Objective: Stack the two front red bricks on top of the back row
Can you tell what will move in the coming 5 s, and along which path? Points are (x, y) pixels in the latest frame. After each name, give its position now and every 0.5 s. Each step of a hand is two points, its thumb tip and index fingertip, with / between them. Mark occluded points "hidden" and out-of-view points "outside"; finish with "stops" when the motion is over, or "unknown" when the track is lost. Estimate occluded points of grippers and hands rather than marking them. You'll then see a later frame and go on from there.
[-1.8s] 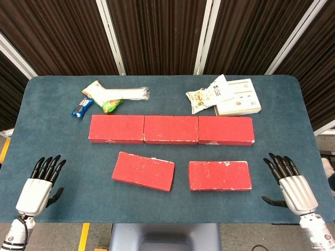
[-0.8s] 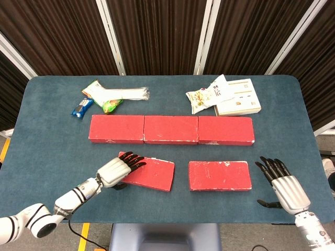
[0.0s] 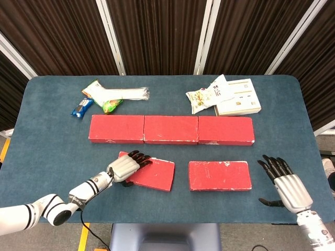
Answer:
red brick: (143, 172) (142, 169) (142, 169) (142, 164) (137, 134) (143, 120) (148, 123) stops
left robot hand: (132, 183)/(152, 162) (132, 181)/(151, 159) (132, 180)/(150, 158) (130, 176)/(148, 152) (128, 149)/(140, 122) (136, 134)/(146, 108) (140, 136)/(152, 111) stops
right robot hand: (259, 199)/(258, 161) (259, 199)/(258, 161) (259, 199)/(258, 161) (258, 200)/(256, 162) (259, 199)/(258, 160) (261, 195)/(260, 156) (262, 193)/(262, 155) (263, 192)/(264, 154) (263, 191)/(264, 153) (264, 191)/(265, 153) (264, 190)/(267, 152)

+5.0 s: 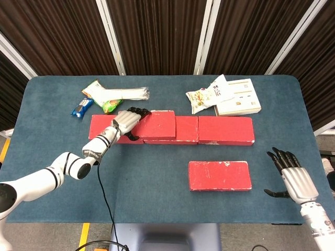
red brick: (220, 176) (220, 176) (220, 176) (220, 176) (220, 176) (219, 175) (219, 170) (222, 154) (221, 124) (213, 122) (207, 125)
left robot hand: (139, 138)/(151, 113) (139, 138)/(152, 113) (121, 147)/(135, 121) (79, 172)/(87, 145) (69, 179)/(74, 151) (67, 178)/(71, 150) (66, 177)/(70, 150) (66, 178)/(71, 151) (63, 175)/(68, 148) (61, 173)/(65, 146) (61, 173)/(64, 146)
right robot hand: (264, 190)/(267, 152) (264, 189)/(268, 152) (255, 194)/(254, 156) (233, 193)/(225, 157) (220, 193)/(210, 159) (211, 191)/(201, 158) (210, 185)/(202, 153) (213, 169)/(205, 136) (212, 139)/(203, 107) (203, 135)/(195, 105) (199, 138)/(189, 110)

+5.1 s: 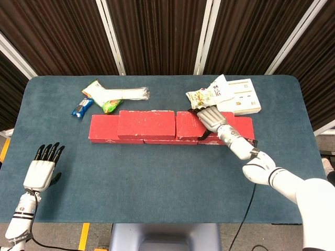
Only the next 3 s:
left robot hand: (61, 173)/(64, 146) (61, 173)/(65, 146) (61, 173)/(65, 146) (61, 173)/(64, 146) (61, 173)/(64, 145) (58, 171)/(59, 144) (55, 170)/(55, 143)
right robot hand: (198, 139)/(188, 110) (196, 139)/(186, 109) (196, 139)/(186, 109) (197, 140)/(186, 110) (198, 138)/(187, 109) (224, 156)/(222, 122) (244, 169)/(249, 132)

